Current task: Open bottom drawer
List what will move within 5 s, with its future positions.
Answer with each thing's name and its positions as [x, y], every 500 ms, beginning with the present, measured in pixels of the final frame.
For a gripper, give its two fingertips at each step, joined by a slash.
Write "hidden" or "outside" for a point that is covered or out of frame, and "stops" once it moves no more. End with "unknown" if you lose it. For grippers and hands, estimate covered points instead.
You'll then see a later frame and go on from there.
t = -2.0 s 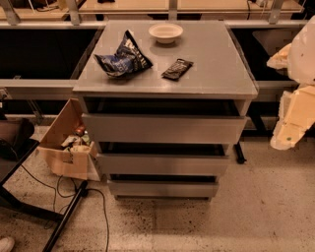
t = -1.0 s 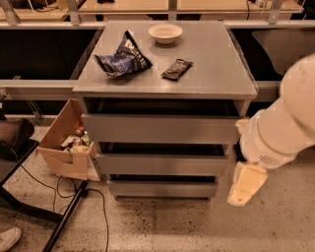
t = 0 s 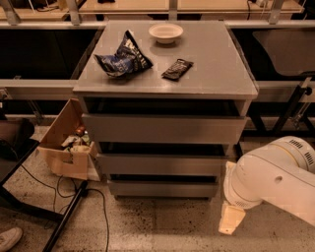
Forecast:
robot gripper: [228, 164]/[225, 232] [217, 171]/[214, 231] [205, 177]/[204, 229] [197, 183]/[197, 229] [196, 186]/[196, 230] [194, 189]/[195, 232] [195, 187]/[197, 226] [195, 182]/[198, 218] [194, 180]/[195, 211] [193, 181]/[194, 203] [194, 187]/[195, 202]

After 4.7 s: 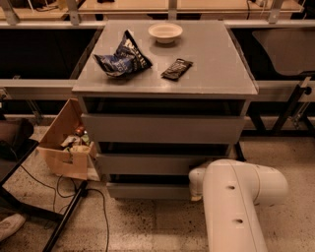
gray drawer: [162, 185] [163, 189] [163, 190] [163, 191] [163, 191] [163, 191] [163, 191] [163, 193] [163, 196] [163, 199] [163, 209]
robot gripper: [194, 183]/[195, 200] [195, 190]/[195, 203] [195, 190]/[195, 202] [198, 194]/[198, 205] [198, 194]/[198, 205] [198, 194]/[199, 205] [198, 189]/[200, 211] [199, 187]/[201, 220] [201, 197]/[203, 226] [204, 207]/[205, 232] [214, 224]/[216, 235]

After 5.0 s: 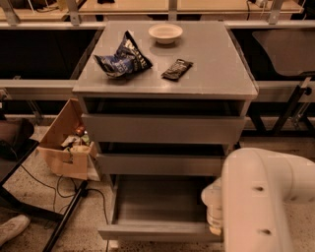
robot gripper: [214, 224]/[216, 235] [237, 243]/[239, 250] [256, 250]/[258, 250] [223, 248]/[224, 250] [180, 235]/[180, 250] [180, 228]/[179, 250] [180, 221]/[179, 250] [188, 219]/[187, 250] [196, 216]/[195, 250] [201, 216]/[200, 250] [202, 224]/[203, 250]

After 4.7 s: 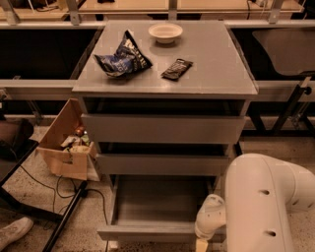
gray drawer: [163, 209] [163, 209] [163, 210] [163, 210] [163, 212] [163, 212] [163, 214] [163, 215] [163, 216] stops
robot gripper: [200, 219]/[199, 250] [204, 227]/[205, 250] [205, 231]/[207, 250] [206, 232]/[207, 250] [208, 234]/[210, 250] [207, 235]/[209, 250] [206, 237]/[208, 250] [206, 239]/[207, 250] [206, 241]/[207, 250] [207, 243]/[208, 250] [209, 245]/[211, 250]

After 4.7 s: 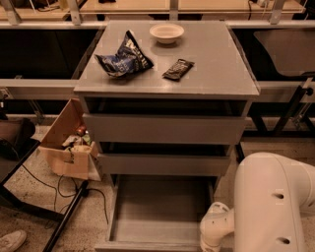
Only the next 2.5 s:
robot gripper: [207, 243]/[209, 250] [210, 246]/[212, 250] [213, 250]/[215, 250] [218, 250]/[219, 250] stops

